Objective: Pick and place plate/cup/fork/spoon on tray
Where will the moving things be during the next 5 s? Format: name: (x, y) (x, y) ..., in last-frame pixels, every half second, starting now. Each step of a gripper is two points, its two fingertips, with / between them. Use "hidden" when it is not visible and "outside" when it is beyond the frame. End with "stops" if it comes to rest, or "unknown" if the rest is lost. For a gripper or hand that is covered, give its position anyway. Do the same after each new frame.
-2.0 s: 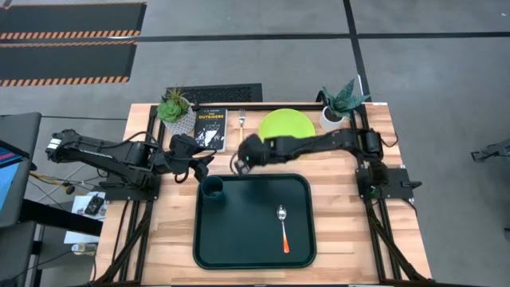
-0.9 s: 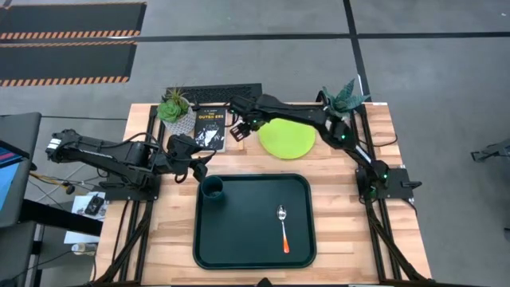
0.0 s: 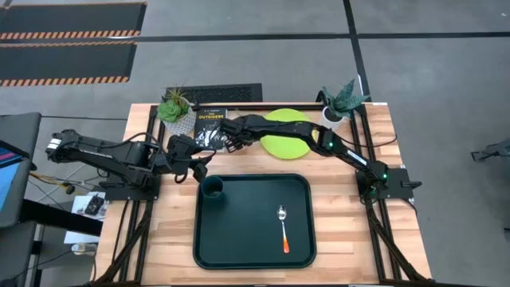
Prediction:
fork with peach handle: (241, 129) (241, 128) hidden hidden hidden hidden hidden hidden (304, 153) (310, 185) (301, 227)
robot's right gripper: (239, 143)/(248, 139) (241, 144)/(248, 141) (245, 145)/(246, 144) (255, 158)/(257, 157) (258, 162)/(260, 160) (253, 161)/(260, 153) (254, 164)/(258, 158) (262, 159)/(263, 157) (298, 158)/(299, 157) (311, 211)/(312, 211) (298, 245)/(300, 245)

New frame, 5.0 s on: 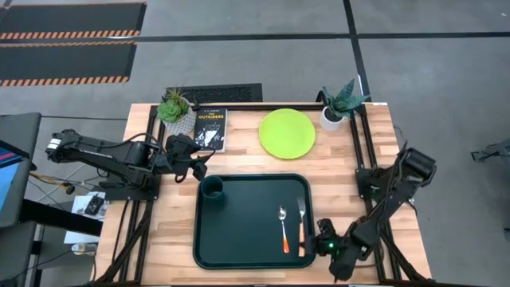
robot's right gripper: (298, 245)/(300, 245) (295, 247)/(298, 247) (295, 247)/(297, 248) (294, 247)/(296, 248) (291, 246)/(297, 247) (302, 230)/(308, 229) (296, 222)/(296, 221) (290, 214)/(290, 214) (290, 215)/(290, 215) (292, 215)/(293, 215) (286, 215)/(286, 215)

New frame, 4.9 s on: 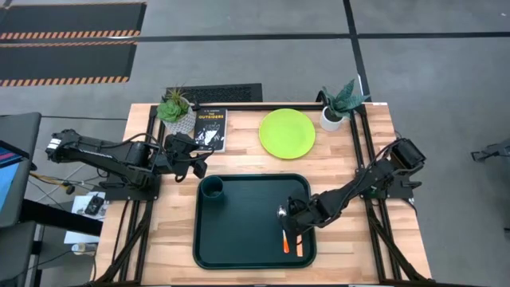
robot's right gripper: (289, 215)/(289, 214) (277, 214)/(277, 214) (281, 217)/(281, 216) (285, 216)/(285, 216) (287, 214)/(287, 214) (283, 216)/(283, 216) (304, 176)/(307, 174) (324, 159)/(332, 157) (315, 148)/(324, 150) (304, 145)/(311, 148) (305, 146)/(307, 147)

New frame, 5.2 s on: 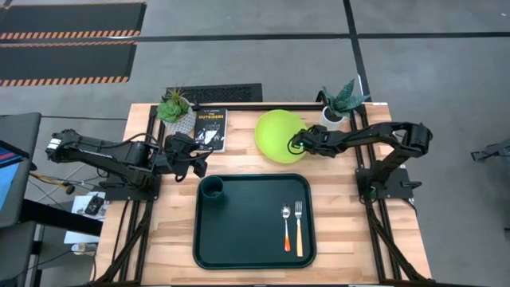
lime green plate: (282, 136) (280, 139) (279, 140) (278, 140) (276, 139) (274, 138) (273, 138) (272, 137) (271, 135) stops
robot's right gripper: (305, 146)/(306, 146) (306, 145)/(306, 145) (306, 141)/(307, 141) (302, 150)/(310, 153) (295, 147)/(302, 150) (297, 149)/(302, 152) (292, 148)/(297, 151) (293, 149)/(296, 151) (295, 150)/(295, 150) (293, 141)/(294, 141) (295, 131)/(295, 131)

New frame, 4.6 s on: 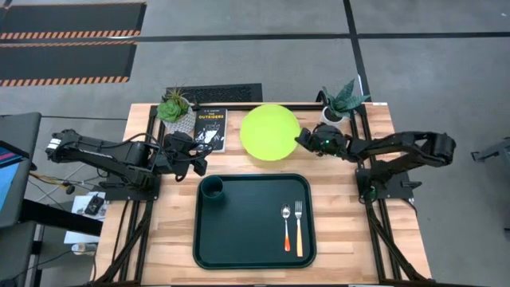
lime green plate: (270, 132) (267, 134) (265, 151) (267, 190) (266, 219) (258, 229) (249, 231) (240, 233) stops
robot's right gripper: (294, 138)/(294, 138) (295, 131)/(295, 131) (290, 149)/(290, 149) (293, 186)/(293, 186) (294, 208)/(294, 208) (283, 215)/(283, 215) (267, 216)/(268, 216) (263, 217)/(263, 217) stops

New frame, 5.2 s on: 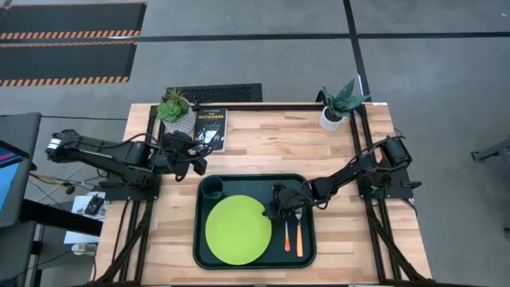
robot's left gripper: (199, 143)/(208, 149) (199, 143)/(208, 149) (199, 143)/(208, 149) (199, 143)/(208, 149) (199, 143)/(208, 149) (199, 143)/(208, 149) (199, 143)/(208, 149) (200, 147)/(209, 153) (201, 135)/(208, 147) (185, 136)/(186, 148) (177, 141)/(178, 151)
robot's right gripper: (261, 215)/(263, 214) (260, 215)/(262, 214) (260, 215)/(263, 214) (259, 215)/(264, 214) (259, 217)/(265, 215) (261, 217)/(267, 215) (268, 207)/(274, 204) (275, 176)/(278, 173) (305, 149)/(305, 143) (323, 149)/(321, 141) (329, 143)/(328, 136)

